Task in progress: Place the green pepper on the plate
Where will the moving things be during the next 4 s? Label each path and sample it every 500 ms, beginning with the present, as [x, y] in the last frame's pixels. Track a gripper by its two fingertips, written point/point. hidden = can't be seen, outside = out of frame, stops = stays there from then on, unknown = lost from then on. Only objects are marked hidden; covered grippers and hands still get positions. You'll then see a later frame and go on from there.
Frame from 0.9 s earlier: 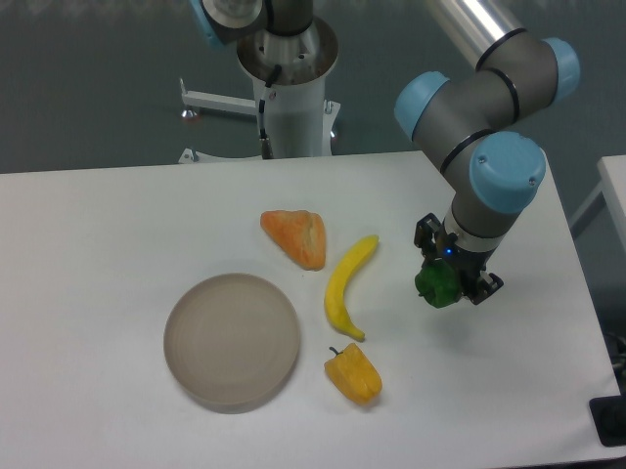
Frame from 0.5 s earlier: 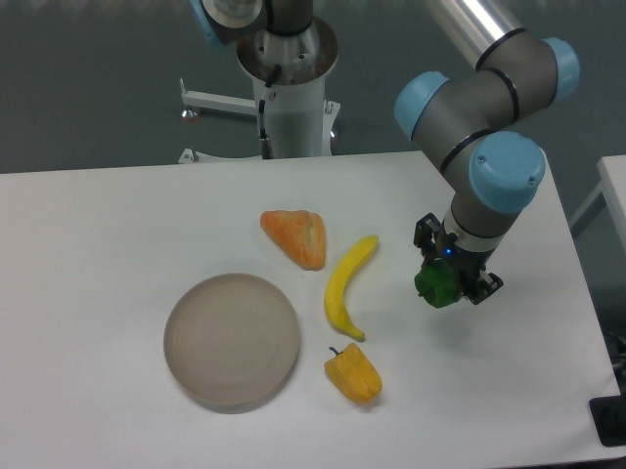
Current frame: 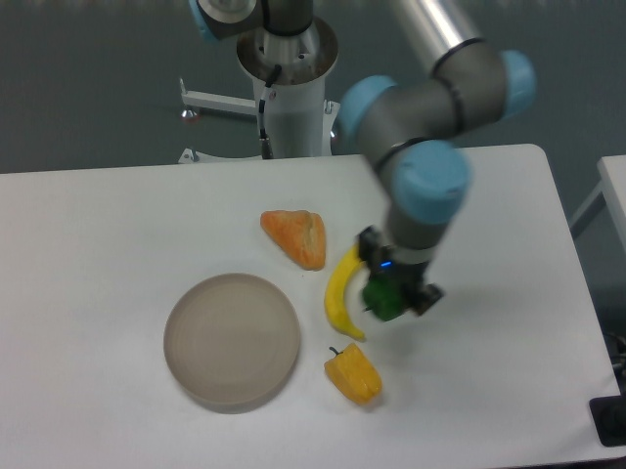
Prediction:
green pepper: [386, 297] [291, 314] [238, 324] [214, 341] [227, 338] stops
gripper: [379, 294]/[377, 292] [265, 326]/[261, 322] [232, 323]/[225, 316] [238, 345]/[202, 309] [282, 334]/[239, 299] [404, 300]/[355, 268] [487, 273]/[444, 235] [495, 271]/[458, 230] [492, 269]/[455, 228]

